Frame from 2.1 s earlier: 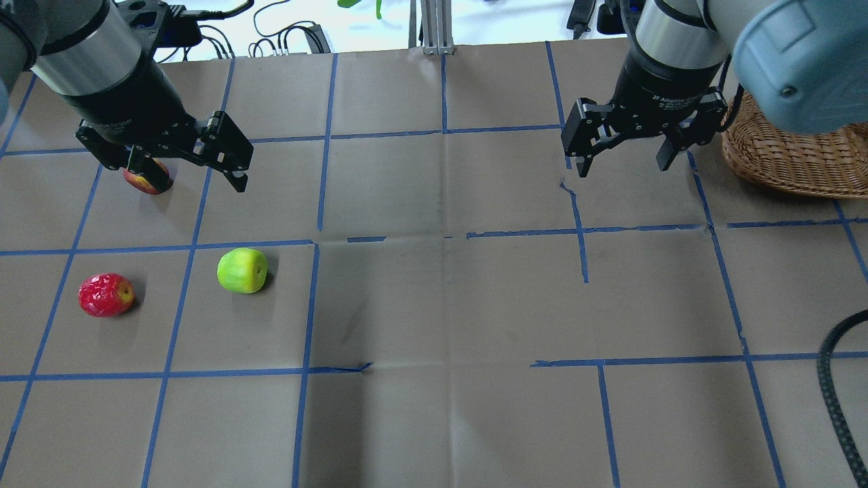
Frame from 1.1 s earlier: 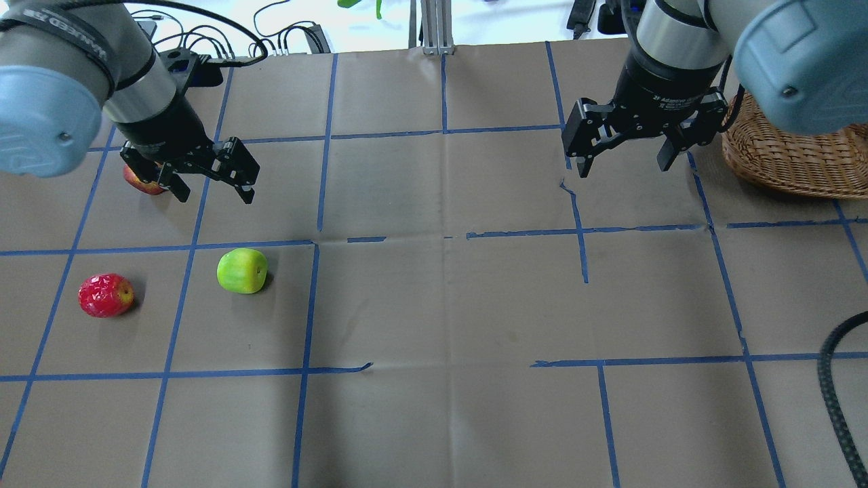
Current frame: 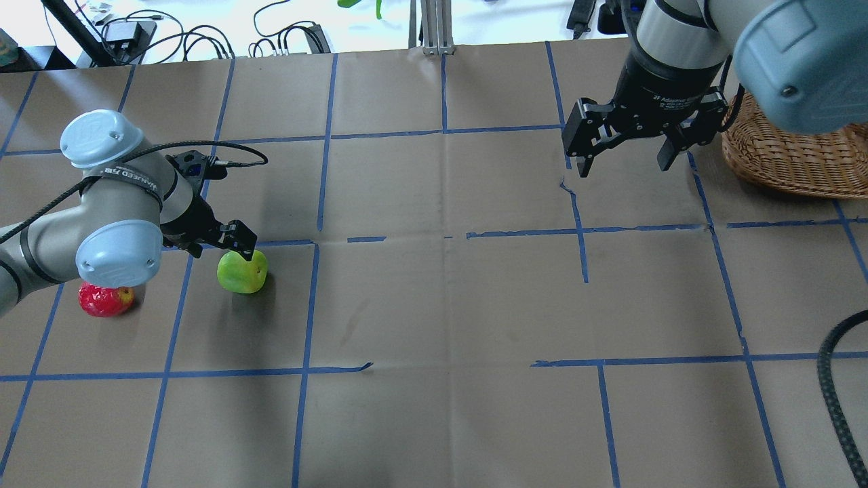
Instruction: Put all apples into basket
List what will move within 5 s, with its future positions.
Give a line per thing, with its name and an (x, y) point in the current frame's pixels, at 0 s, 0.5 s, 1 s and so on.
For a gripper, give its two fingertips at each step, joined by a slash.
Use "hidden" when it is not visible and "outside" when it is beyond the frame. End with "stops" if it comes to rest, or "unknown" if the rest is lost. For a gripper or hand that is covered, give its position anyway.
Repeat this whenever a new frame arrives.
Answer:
green apple: (243, 270) (243, 270) (241, 271) (239, 266) (290, 254) (380, 239) (444, 228) stops
robot's left gripper: (204, 253)/(250, 255) (212, 258)/(258, 257) (220, 265)/(262, 263) (228, 268)/(262, 265) (254, 230)/(291, 227) (387, 202)/(424, 206) (429, 223)/(463, 230) (428, 223)/(463, 231) (401, 191)/(450, 199) (229, 160)/(284, 163) (85, 208)/(135, 206)
robot's right gripper: (584, 171)/(658, 166) (584, 172)/(658, 166) (584, 172)/(657, 167) (584, 173)/(657, 167) (584, 173)/(657, 167) (585, 173)/(658, 167) (587, 171)/(660, 166) (586, 171)/(659, 166) (582, 174)/(654, 169) (551, 177)/(617, 175) (466, 195)/(523, 201)

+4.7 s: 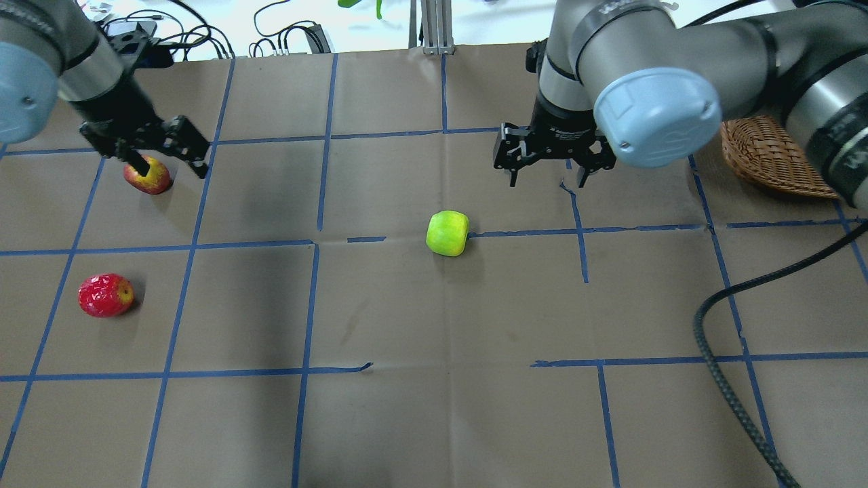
green apple: (448, 232) (448, 232) (448, 232) (448, 232) (463, 222) (526, 184) (671, 156) (801, 153) (834, 148) (862, 144) (858, 144)
dark red apple: (107, 294) (107, 294) (107, 294) (107, 294) (107, 297) (107, 303) (131, 283) (242, 237) (341, 214) (426, 194) (427, 198)
robot's left gripper: (155, 172)/(209, 174) (56, 235)/(104, 231) (66, 274)/(109, 268) (84, 281)/(126, 277) (96, 298)/(137, 293) (98, 304)/(132, 300) (103, 284)/(140, 281) (234, 231)/(273, 240) (371, 203)/(403, 221) (416, 186)/(446, 203) (417, 195)/(447, 212)
robot's right gripper: (517, 182)/(579, 183) (443, 207)/(496, 215) (430, 218)/(479, 229) (428, 224)/(475, 235) (436, 223)/(470, 231) (505, 179)/(544, 184) (648, 151)/(690, 149) (789, 155)/(828, 145) (855, 142)/outside (855, 148)/outside (852, 148)/outside

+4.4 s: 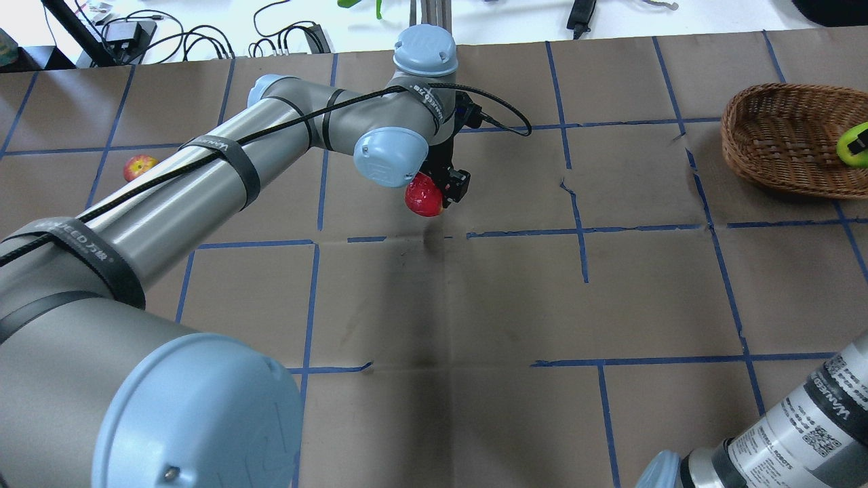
dark red apple: (426, 194) (427, 197) (428, 200) (429, 203) (429, 203) (429, 203) (429, 203) (429, 204) (432, 203) (480, 177) (648, 137)
red-yellow apple: (148, 174) (148, 174) (148, 174) (148, 174) (148, 174) (148, 174) (148, 174) (148, 174) (148, 174) (148, 171) (195, 142)
robot's left gripper: (415, 186)/(445, 203) (417, 194)/(447, 211) (410, 176)/(449, 197) (255, 124)/(302, 138) (100, 144)/(148, 144) (114, 146)/(156, 145) (112, 149)/(155, 147) (114, 155)/(156, 152) (123, 167)/(164, 164) (132, 167)/(162, 165) (163, 137)/(192, 137)
robot's right gripper: (857, 147)/outside (854, 150)/outside (799, 137)/(839, 123) (698, 156)/(748, 148) (558, 171)/(612, 171) (443, 168)/(493, 177) (403, 178)/(449, 193) (411, 192)/(455, 206) (420, 199)/(453, 208) (456, 175)/(493, 180) (627, 128)/(668, 125)

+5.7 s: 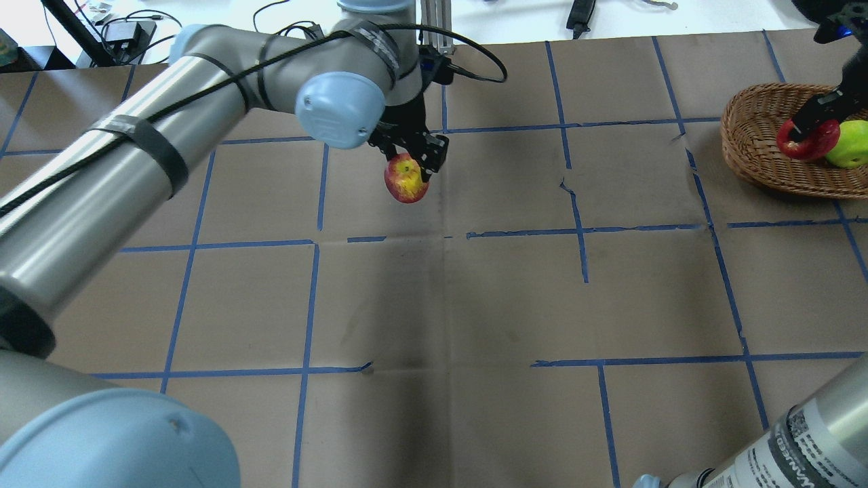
red-yellow apple: (406, 178) (424, 204) (437, 222) (437, 222) (437, 222) (437, 222) (437, 222) (437, 222) (439, 220) (535, 193) (668, 157)
robot's left gripper: (394, 165)/(424, 178) (425, 205)/(454, 216) (423, 199)/(461, 214) (358, 137)/(408, 151) (190, 146)/(258, 149) (167, 198)/(240, 193) (163, 191)/(235, 186) stops
robot's right gripper: (796, 137)/(829, 125) (797, 149)/(825, 136) (800, 145)/(838, 127) (746, 126)/(794, 116) (577, 149)/(632, 151) (458, 175)/(506, 187) (423, 194)/(469, 207) (416, 210)/(461, 222) (420, 221)/(460, 229) (465, 192)/(500, 196) (633, 146)/(671, 142)

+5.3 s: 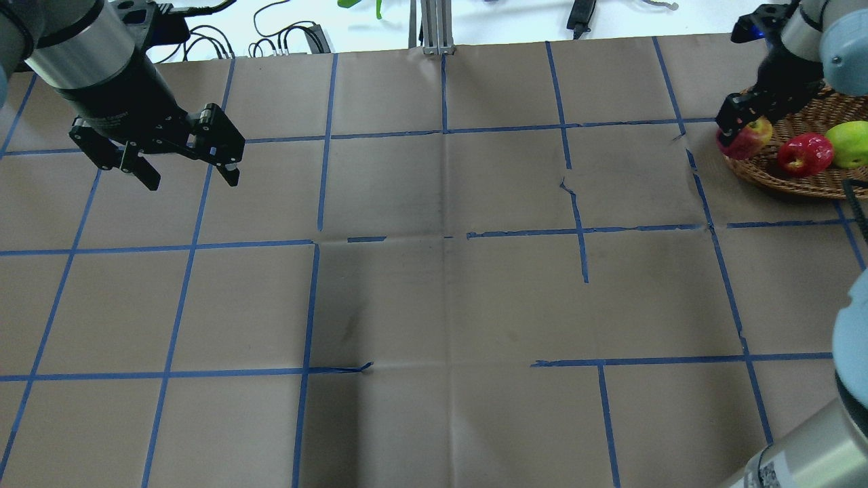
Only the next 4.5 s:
red-yellow apple: (745, 136) (778, 145) (777, 155) stops
robot's right gripper: (722, 141)/(757, 132) (777, 148)/(807, 135) (774, 153)/(810, 137) (786, 140)/(831, 121) (781, 120)/(846, 110) (673, 119)/(747, 116) (590, 126)/(665, 129) (580, 127)/(654, 130) (578, 127)/(652, 133) (590, 126)/(666, 135)

